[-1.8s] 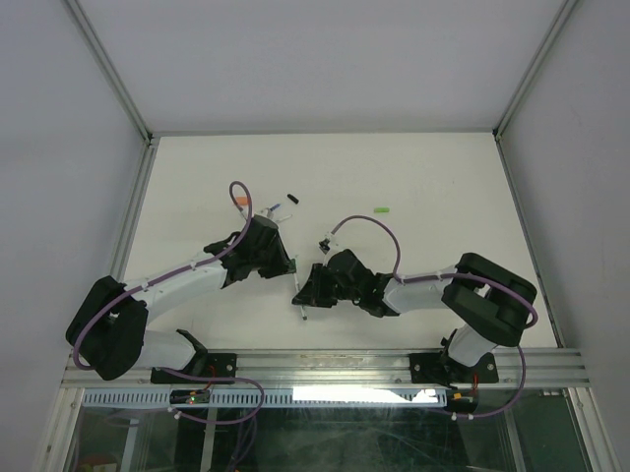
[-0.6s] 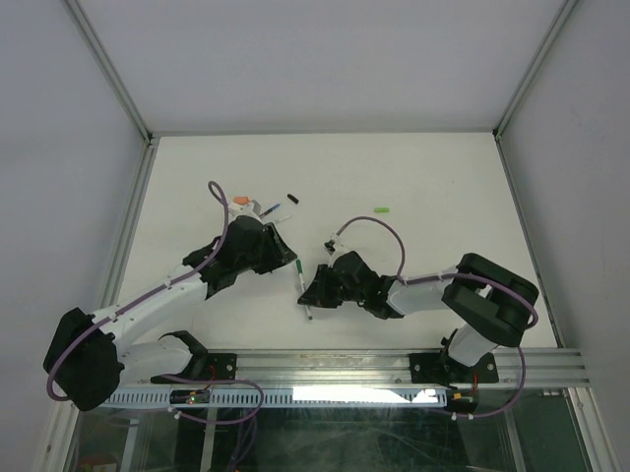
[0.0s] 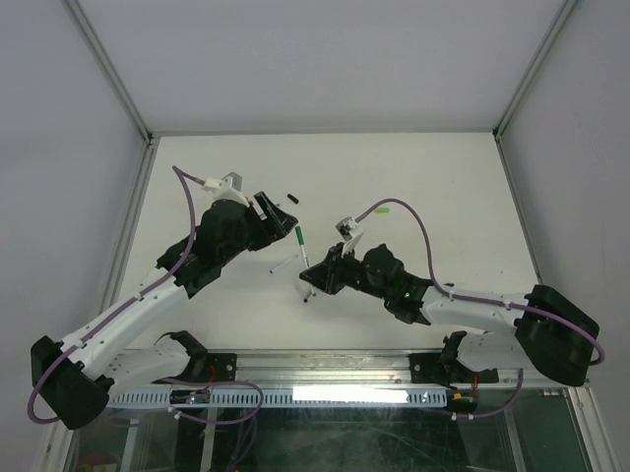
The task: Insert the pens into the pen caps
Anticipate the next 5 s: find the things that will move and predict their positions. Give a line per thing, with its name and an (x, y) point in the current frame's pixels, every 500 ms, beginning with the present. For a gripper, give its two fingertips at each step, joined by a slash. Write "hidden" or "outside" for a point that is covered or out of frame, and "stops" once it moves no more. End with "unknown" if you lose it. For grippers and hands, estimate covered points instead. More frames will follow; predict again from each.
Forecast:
white pen with green cap: (306, 261) (305, 252) (303, 251) (301, 248) (299, 245) (295, 241) (292, 234) (293, 221) (287, 194) (289, 186) (308, 210)
robot's left gripper: (274, 229)/(295, 219) (281, 215)/(300, 207) (293, 215)/(305, 211) (298, 214)/(301, 213) (295, 211)/(298, 210) (293, 213)/(297, 212) (291, 208)/(294, 207) (290, 194)/(293, 193) (288, 169)/(291, 169) (286, 160)/(289, 159) (305, 198)/(309, 198)
robot's right gripper: (301, 274)/(302, 273) (301, 266)/(302, 265) (298, 263)/(299, 262) (296, 259)/(297, 258) (293, 255)/(294, 254) (290, 250)/(292, 250) (287, 244)/(289, 243) (290, 225)/(291, 224) (286, 200)/(287, 199) (287, 189)/(288, 188) (306, 230)/(307, 229)

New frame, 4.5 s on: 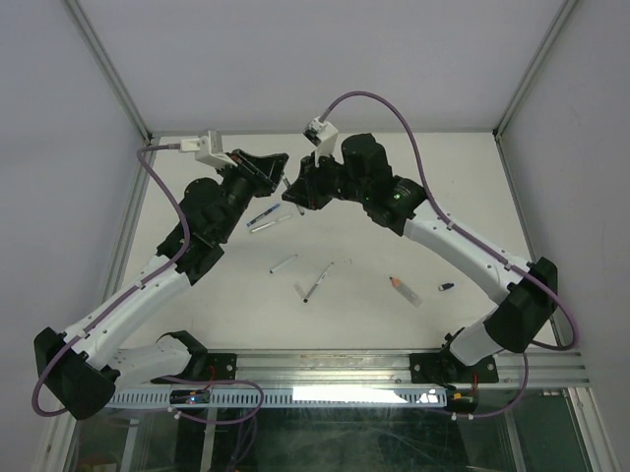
white pen with green cap: (287, 184) (307, 209) (327, 233) (346, 258) (332, 268) (326, 268) (323, 265) (321, 262) (323, 237) (331, 240) (322, 249)
robot's left gripper: (285, 160)/(289, 159) (304, 195)/(308, 194) (305, 219)/(319, 218) (291, 228)/(308, 226) (292, 227)/(311, 225) (293, 225)/(311, 223) (298, 226)/(313, 225) (301, 225)/(313, 225) (310, 236)/(316, 236) (292, 226)/(311, 226) (292, 218)/(313, 219)
robot's right gripper: (287, 189)/(288, 188) (305, 227)/(306, 226) (314, 261)/(316, 260) (346, 268)/(348, 268) (327, 276)/(328, 275) (320, 278)/(321, 277) (315, 272)/(316, 271) (315, 270)/(317, 269) (315, 227)/(317, 226) (326, 248)/(327, 247) (314, 265)/(315, 264)

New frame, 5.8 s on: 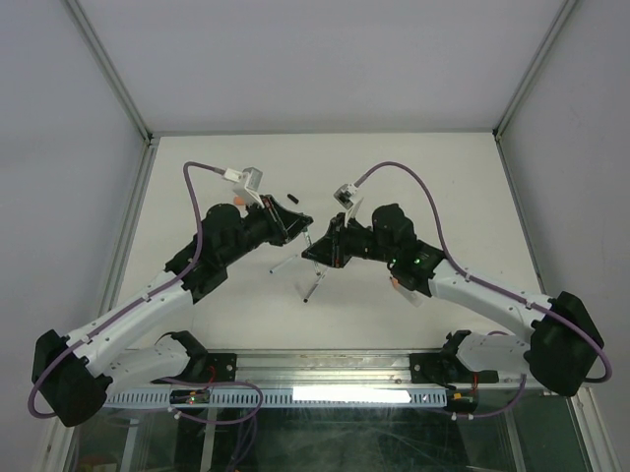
white pen with green cap: (311, 246) (308, 228) (315, 229) (339, 251) (359, 259) (366, 266) (368, 272) (364, 276) (365, 277) (365, 277) hidden
robot's left gripper: (309, 218)/(311, 218) (301, 187)/(303, 187) (305, 214)/(311, 215) (302, 227)/(319, 229) (286, 224)/(309, 223) (273, 222)/(298, 219) (268, 234)/(293, 232) (267, 236)/(294, 234) (261, 228)/(290, 219) (263, 197)/(283, 183) (259, 182)/(273, 166)
robot's right gripper: (304, 251)/(305, 250) (300, 216)/(301, 215) (307, 244)/(308, 243) (336, 260)/(337, 260) (354, 266)/(355, 266) (363, 276)/(365, 276) (367, 281)/(369, 281) (363, 280)/(370, 281) (344, 235)/(364, 240) (317, 186)/(335, 191) (279, 164)/(300, 165)

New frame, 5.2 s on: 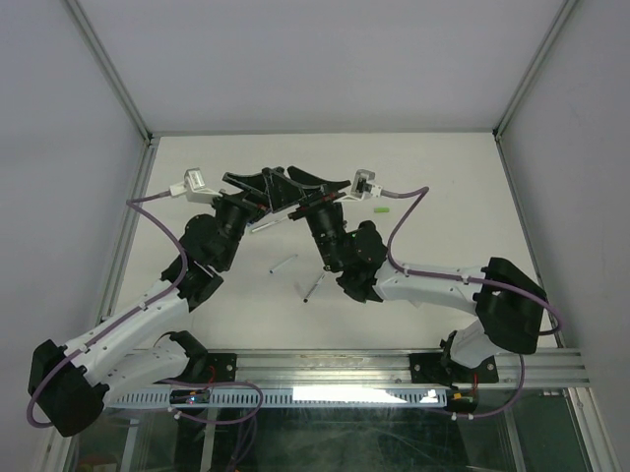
robot's left gripper: (264, 183)/(279, 167) (243, 171)/(253, 152) (245, 187)/(254, 168) (247, 192)/(255, 173) (248, 191)/(255, 172) (246, 190)/(253, 170) (245, 188)/(252, 167) (248, 188)/(255, 167) (249, 187)/(256, 167) stops
robot's right gripper: (267, 167)/(290, 166) (257, 173)/(280, 173) (257, 188)/(282, 187) (261, 190)/(287, 191) (264, 188)/(289, 189) (267, 184)/(292, 187) (270, 180)/(294, 184) (274, 179)/(298, 184) (276, 178)/(299, 183) stops

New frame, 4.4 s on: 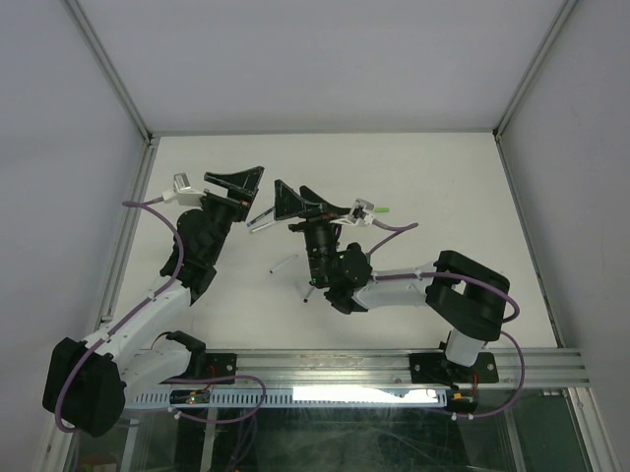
robot's left gripper: (253, 187)/(259, 166) (253, 186)/(259, 166) (253, 187)/(259, 167) (252, 186)/(257, 166) (267, 197)/(271, 181) (303, 228)/(312, 216) (296, 226)/(318, 214) (281, 238)/(313, 233) (290, 247)/(318, 251) (305, 269)/(324, 277) (312, 280)/(325, 286)
robot's right gripper: (279, 180)/(302, 186) (281, 180)/(303, 186) (281, 180)/(303, 186) (280, 183)/(301, 188) (281, 200)/(302, 203) (312, 223)/(330, 223) (348, 217)/(373, 227) (375, 262)/(410, 272) (370, 261)/(402, 269) (368, 255)/(397, 262) (369, 260)/(393, 265)

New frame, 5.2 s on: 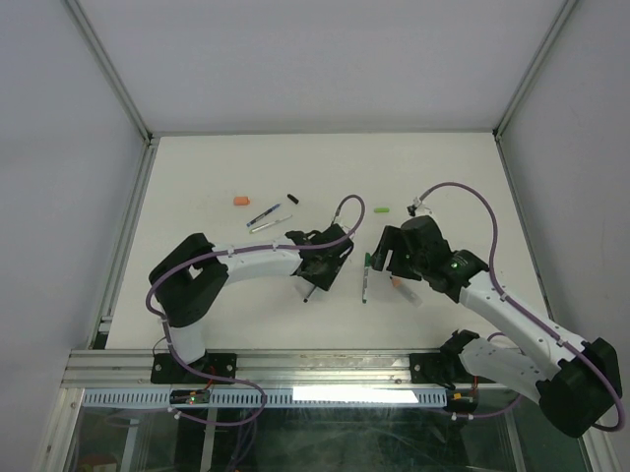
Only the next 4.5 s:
thin white pen with black end: (319, 282) (322, 284) (322, 280) (322, 275) (326, 274) (328, 271) (329, 269) (330, 264) (326, 254) (324, 250)
robot's left gripper: (316, 280)/(326, 286) (323, 281)/(325, 283) (318, 280)/(321, 281) (322, 271)/(326, 272) (326, 271)/(329, 272) (327, 268)/(330, 269) (316, 259)/(330, 259) (306, 239)/(325, 238) (314, 241)/(330, 241) (310, 235)/(329, 235)
robot's right gripper: (371, 261)/(394, 267) (371, 261)/(395, 267) (360, 265)/(383, 272) (336, 285)/(353, 290) (320, 283)/(336, 289) (316, 281)/(318, 282) (317, 282)/(318, 283) (322, 277)/(323, 278) (313, 261)/(314, 262) (314, 261)/(315, 262)

